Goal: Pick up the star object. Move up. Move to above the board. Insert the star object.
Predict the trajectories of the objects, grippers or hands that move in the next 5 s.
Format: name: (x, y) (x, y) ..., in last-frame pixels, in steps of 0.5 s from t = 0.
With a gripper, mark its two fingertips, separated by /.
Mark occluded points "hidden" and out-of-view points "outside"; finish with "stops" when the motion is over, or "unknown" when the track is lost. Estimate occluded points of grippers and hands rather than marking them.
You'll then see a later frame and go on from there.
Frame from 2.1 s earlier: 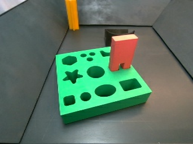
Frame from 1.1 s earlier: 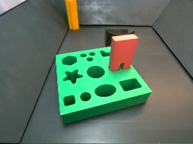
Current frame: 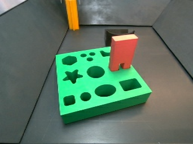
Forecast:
orange star peg: (72, 14) (71, 14) (71, 14) (71, 12) (70, 8) (69, 4) (68, 0) (67, 0) hidden hidden (70, 0)
gripper: (79, 4)/(64, 3) (75, 6)/(69, 6) (76, 5)/(69, 5) (75, 4)/(68, 4) outside outside outside outside outside outside outside

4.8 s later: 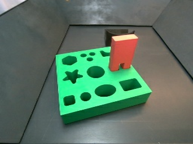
orange star peg: (67, 0) (74, 1) (80, 1) (82, 3) (83, 6) (79, 19) (77, 29) (69, 42) (65, 51) (66, 54) (74, 56)
green board with holes: (97, 83) (97, 83) (97, 83) (97, 83) (97, 83) (97, 83) (97, 83) (97, 83) (97, 83) (98, 84) (100, 87)
gripper: outside outside outside outside outside outside (90, 4)/outside (81, 27)/(70, 22) (72, 41)/(64, 34) (72, 46)/(66, 38) (80, 47)/(76, 39)

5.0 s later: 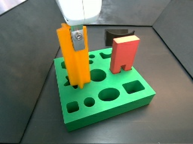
orange star peg: (74, 56) (66, 56) (56, 53) (50, 51) (53, 55) (55, 51) (63, 56) (59, 51) (57, 54) (53, 54) (62, 60)
green board with holes: (100, 87) (96, 84) (91, 83) (90, 85) (90, 85) (90, 85) (90, 85) (90, 85) (89, 85) (89, 85) (95, 88)
red two-pronged block: (124, 55) (121, 53) (115, 52) (114, 54) (114, 54) (114, 54) (114, 54) (114, 54) (114, 54) (114, 55) (120, 57)
gripper: (80, 47)/(76, 39) (67, 46)/(65, 38) (54, 47)/(54, 38) (50, 45)/(50, 36) (58, 49)/(58, 40) (61, 46)/(59, 37) (72, 50)/(69, 41) (68, 45)/(64, 37) (66, 48)/(61, 40) (62, 48)/(56, 40) (72, 57)/(65, 48)

